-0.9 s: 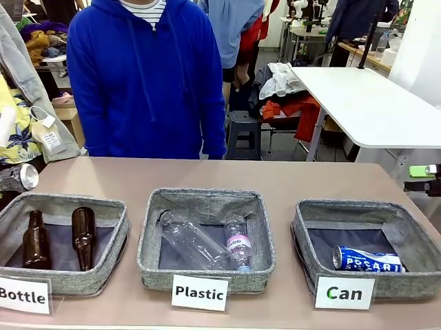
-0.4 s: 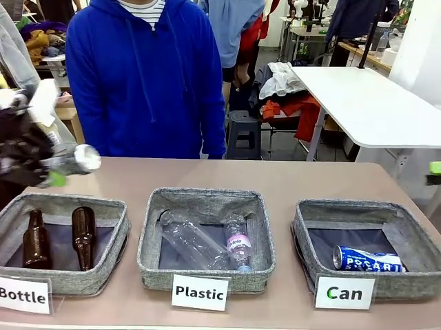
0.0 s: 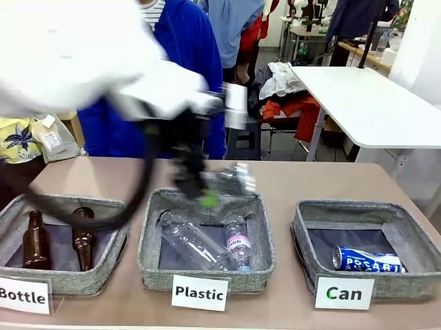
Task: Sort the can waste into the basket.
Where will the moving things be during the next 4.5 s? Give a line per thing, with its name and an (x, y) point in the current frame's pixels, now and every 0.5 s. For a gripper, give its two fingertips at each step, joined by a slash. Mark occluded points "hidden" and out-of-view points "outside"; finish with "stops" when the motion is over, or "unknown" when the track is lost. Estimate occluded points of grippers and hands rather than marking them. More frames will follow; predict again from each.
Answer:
black and silver can: (223, 181) (347, 215) (371, 217) (369, 217) (359, 249) (354, 267) stops
blue Pocari Sweat can: (369, 262) (369, 262) (369, 262) (368, 260) (365, 252) (364, 247) stops
robot's left gripper: (204, 201)/(205, 188) (350, 236)/(345, 223) (373, 237)/(367, 224) (370, 227)/(356, 195) (366, 220)/(352, 188) (316, 174)/(297, 152) (179, 92)/(168, 103) (81, 128)/(87, 147) (83, 159)/(91, 177) (77, 151)/(85, 169)
robot's right gripper: outside outside outside outside outside outside (382, 189)/(394, 181) (332, 185)/(349, 164) (335, 178)/(352, 155) (332, 181)/(350, 158)

